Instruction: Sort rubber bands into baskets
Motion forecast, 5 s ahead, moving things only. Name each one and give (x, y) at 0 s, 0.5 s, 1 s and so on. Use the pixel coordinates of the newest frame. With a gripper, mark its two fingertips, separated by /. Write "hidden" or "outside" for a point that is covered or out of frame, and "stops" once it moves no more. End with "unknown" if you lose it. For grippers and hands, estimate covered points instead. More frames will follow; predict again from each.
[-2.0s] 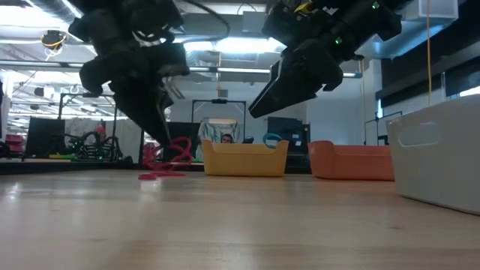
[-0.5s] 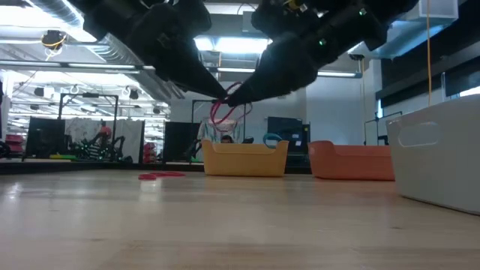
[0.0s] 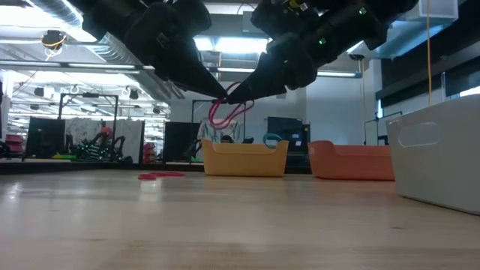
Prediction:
red rubber band: (231, 106) (239, 110) (285, 96) (331, 119) (341, 139) (345, 146) hidden hidden hidden hidden hidden
robot's left gripper: (223, 94)/(223, 94) (225, 92)/(223, 88) (196, 95)/(193, 88) (196, 99)/(194, 93) (197, 98)/(195, 92) (199, 96)/(197, 90) (199, 96)/(196, 91) (189, 111)/(190, 109) (167, 132)/(173, 132) (147, 163)/(155, 163) (151, 178)/(158, 179)
robot's right gripper: (229, 101)/(230, 101) (238, 107)/(238, 106) (281, 89)/(281, 89) (327, 114)/(327, 113) (338, 138)/(338, 138) (341, 145)/(346, 141) (320, 123)/(326, 121) (292, 96)/(295, 98) (284, 88)/(288, 91) (282, 102)/(286, 103) (281, 101)/(286, 102)

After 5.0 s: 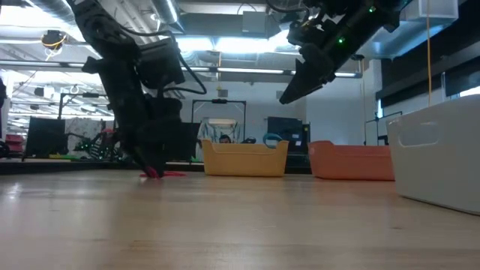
red rubber band: (161, 175) (163, 175) (171, 166) (201, 149) (216, 127) (229, 123) (242, 121) (276, 120) (318, 129) (338, 139) hidden
robot's left gripper: (151, 178)/(158, 179) (155, 178)/(155, 178) (170, 153)/(170, 153) (202, 120)/(202, 120) (219, 101)/(219, 101) (225, 93)/(225, 93) (225, 91)/(226, 89) (190, 98)/(191, 97) (182, 109)/(183, 108) stops
robot's right gripper: (281, 101)/(286, 102) (281, 104)/(285, 104) (276, 98)/(276, 100) (254, 112)/(250, 115) (229, 101)/(227, 105) (227, 104)/(227, 104) (232, 111)/(232, 111) (273, 91)/(273, 91) (318, 109)/(318, 109) (333, 133)/(333, 133) (336, 139)/(342, 136)

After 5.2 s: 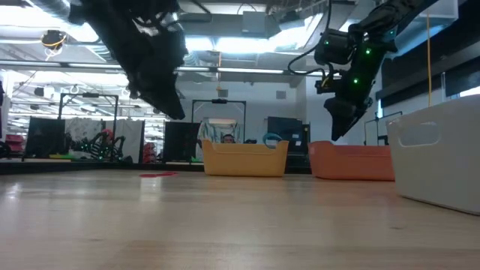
red rubber band: (159, 175) (159, 175) (159, 175) (158, 175) (157, 175) (156, 175) (156, 175) (156, 175) (156, 175) (161, 169) (179, 147)
robot's left gripper: (177, 117)/(182, 117) (161, 157)/(168, 160) (156, 173)/(162, 177) (160, 176)/(160, 176) (166, 171)/(166, 171) (170, 159)/(170, 160) (167, 143)/(171, 146) (157, 166)/(164, 169) (159, 174)/(161, 175) (166, 166)/(166, 166) (194, 120)/(194, 120)
robot's right gripper: (334, 138)/(341, 134) (333, 138)/(341, 134) (332, 138)/(340, 134) (325, 135)/(331, 133) (295, 113)/(297, 112) (277, 93)/(278, 94) (269, 100)/(271, 98) (262, 91)/(266, 89) (262, 90)/(265, 89) (264, 93)/(267, 92) (260, 85)/(260, 87)

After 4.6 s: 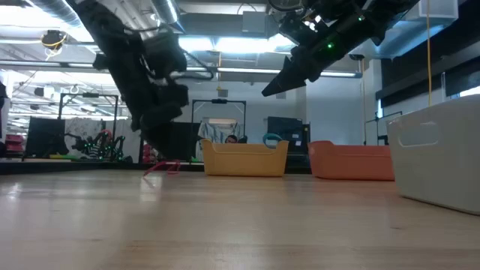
red rubber band: (162, 168) (183, 142) (204, 116) (224, 91) (255, 84) (285, 78) (315, 91) (337, 128) hidden hidden hidden
robot's left gripper: (171, 159)/(171, 159) (200, 112)/(200, 112) (222, 77)/(222, 77) (226, 67)/(226, 66) (227, 66)/(227, 62) (206, 77)/(205, 71) (200, 84)/(199, 79) (199, 85)/(198, 80) (192, 91)/(190, 87) (139, 64)/(128, 54) (46, 89)/(38, 79)
robot's right gripper: (264, 93)/(267, 92) (258, 80)/(258, 83) (241, 80)/(239, 86) (232, 77)/(230, 81) (231, 80)/(231, 80) (259, 64)/(259, 64) (311, 80)/(312, 80) (334, 123)/(334, 123) (335, 132)/(343, 131) (320, 103)/(324, 109) (302, 59)/(300, 70)

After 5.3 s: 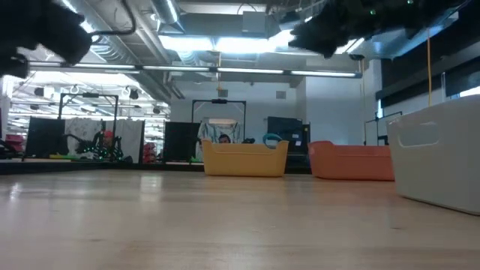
large black rubber band: hidden hidden hidden hidden (11, 122) (131, 110) (180, 77) (214, 54) (230, 49) (234, 53) (252, 58)
robot's left gripper: outside outside outside outside (16, 105)/(16, 105) (148, 72)/(147, 72) (204, 27)/(204, 27) (234, 10)/(234, 9) outside (259, 7)/(259, 7) (259, 8)/(259, 7)
robot's right gripper: (291, 33)/(289, 45) (288, 14)/(286, 26) (288, 14)/(286, 26) (288, 16)/(287, 29) (293, 33)/(290, 47) (303, 13)/(292, 32) (282, 33)/(262, 61) (264, 33)/(245, 64) (237, 31)/(222, 61) (234, 31)/(224, 47) (230, 44)/(229, 45)

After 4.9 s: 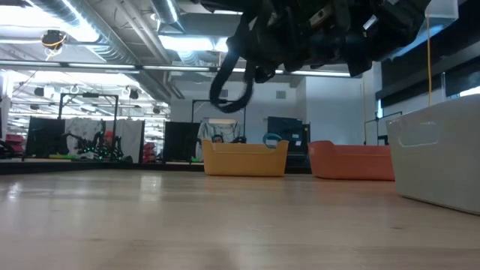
large black rubber band: (237, 57) (311, 62) (385, 67) (451, 75) hidden hidden hidden hidden hidden hidden hidden
robot's left gripper: (259, 8)/(259, 7) (233, 2)/outside (187, 33)/(176, 23) (181, 34)/(170, 23) (177, 39)/(166, 28) (173, 43)/(162, 33) (110, 80)/(96, 68) outside outside outside outside
robot's right gripper: (230, 43)/(228, 45) (252, 44)/(251, 45) (339, 25)/(338, 26) (444, 71)/(442, 73) outside outside (408, 23)/(388, 43) (357, 19)/(346, 29) stops

